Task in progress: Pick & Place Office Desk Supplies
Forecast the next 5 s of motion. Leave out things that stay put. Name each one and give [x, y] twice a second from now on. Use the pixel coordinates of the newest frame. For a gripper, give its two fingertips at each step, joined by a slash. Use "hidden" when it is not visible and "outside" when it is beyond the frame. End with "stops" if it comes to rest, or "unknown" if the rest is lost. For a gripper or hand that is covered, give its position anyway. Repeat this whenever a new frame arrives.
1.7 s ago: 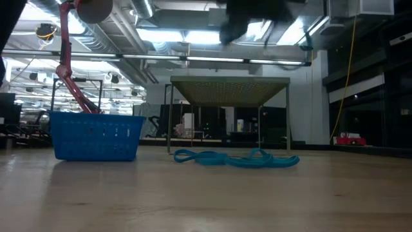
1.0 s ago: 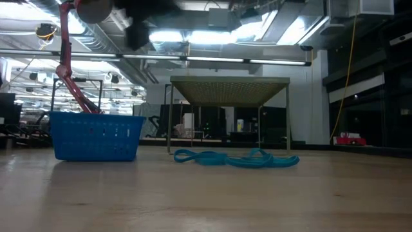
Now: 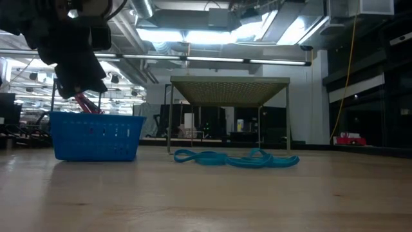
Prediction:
blue rubber band: [197, 156] [197, 156] [197, 156] [197, 156] [197, 156] [197, 156] [197, 157] [191, 72] [150, 26] [89, 61] [82, 106]
left gripper: [106, 76]/[106, 91] [144, 88]/[141, 98] [183, 99]/[177, 106] [186, 109]/[178, 118] [189, 118]/[180, 130] [192, 151]/[191, 157] [190, 164]/[187, 166] [202, 79]/[199, 81] [172, 35]/[169, 37] [109, 70]/[106, 73] [117, 102]/[114, 107]

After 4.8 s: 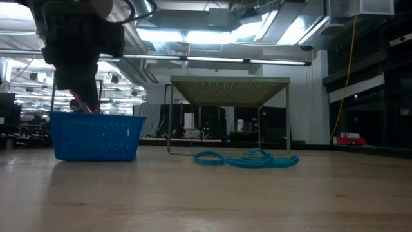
blue rubber band: [210, 159] [210, 159] [210, 159] [210, 159] [210, 159] [212, 160] [211, 160] hidden hidden hidden [103, 98]
blue rubber band: [250, 161] [250, 161] [250, 161] [250, 161] [250, 161] [250, 161] [250, 161] [267, 160] [284, 160] [294, 159] [294, 159]
left gripper: [97, 108]/[94, 111] [145, 93]/[143, 99] [194, 78]/[193, 87] [221, 91]/[223, 101] [218, 138]/[221, 146] [216, 160]/[204, 166] [214, 166]/[211, 167] outside outside outside [118, 82]/[114, 85]

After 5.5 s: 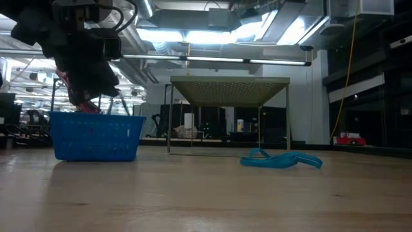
left gripper: [118, 82]/[117, 95] [126, 77]/[124, 95] [164, 73]/[160, 90] [202, 69]/[196, 84] [239, 65]/[232, 79] [295, 93]/[284, 104] [313, 126]/[302, 134] [306, 150]/[298, 154] [305, 150]/[298, 155] [305, 151]/[296, 156] [297, 157]/[292, 159]

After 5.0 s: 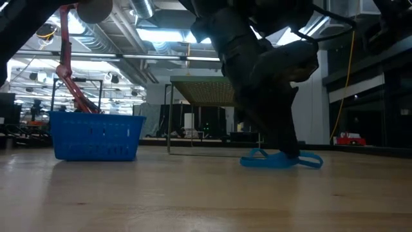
blue rubber band: [295, 159] [351, 73] hidden hidden hidden [107, 87] hidden hidden hidden hidden hidden
left gripper: [297, 157]/[292, 159] [370, 59]/[366, 63] outside outside [178, 5]/[176, 6] [132, 64]/[129, 67] [126, 64]/[124, 76] [137, 45]/[136, 67] [206, 22]/[203, 49] [270, 72]/[266, 93] [283, 102]/[274, 115]
right gripper: outside outside outside [384, 7]/[351, 15] [357, 8]/[344, 28] [349, 14]/[340, 35] [348, 16]/[339, 38] [347, 17]/[339, 39] [347, 16]/[339, 38] [350, 13]/[342, 34] [353, 11]/[343, 31]

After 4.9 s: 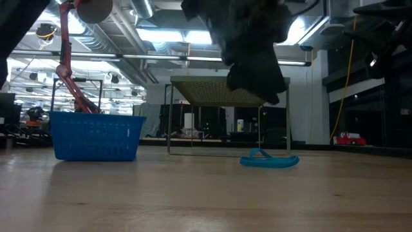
blue rubber band: [270, 162] [270, 162] [291, 121] [312, 79] [328, 46] hidden hidden hidden [108, 100] hidden hidden
left gripper: [286, 89]/[277, 104] [272, 153]/[262, 159] [290, 118]/[283, 122] [309, 82]/[304, 86] [312, 49]/[308, 52] [251, 27]/[248, 30] [191, 18]/[189, 21] [137, 63]/[134, 66] [111, 86]/[107, 92] [122, 62]/[119, 79] [163, 42]/[159, 64]
right gripper: [353, 10]/[343, 31] [353, 12]/[343, 33] [352, 13]/[343, 34] [352, 14]/[342, 35] [351, 15]/[342, 36] [350, 16]/[342, 37] [349, 18]/[341, 39] [345, 22]/[339, 43] stops

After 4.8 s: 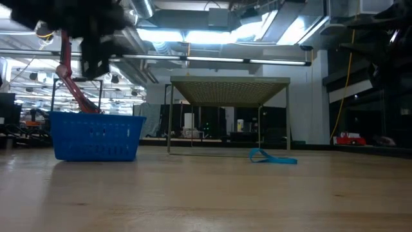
blue rubber band: [272, 157] [272, 157] [272, 157] [272, 157] [271, 157] [289, 137] [312, 111] hidden hidden [138, 63] [124, 87]
left gripper: [131, 25]/[131, 51] [210, 68]/[200, 84] [273, 114]/[257, 121] [268, 130]/[252, 134] [269, 150]/[252, 152] [286, 132]/[274, 134] [307, 103]/[300, 106] outside outside [141, 48]/[138, 51] [126, 76]/[122, 80]
right gripper: [342, 24]/[337, 46] [343, 24]/[337, 46] [343, 25]/[337, 47] [345, 27]/[337, 48] [346, 28]/[337, 48] [346, 29]/[337, 49] [346, 29]/[337, 49] [346, 30]/[337, 49] [345, 31]/[337, 50] [343, 34]/[337, 53] [341, 37]/[337, 55]

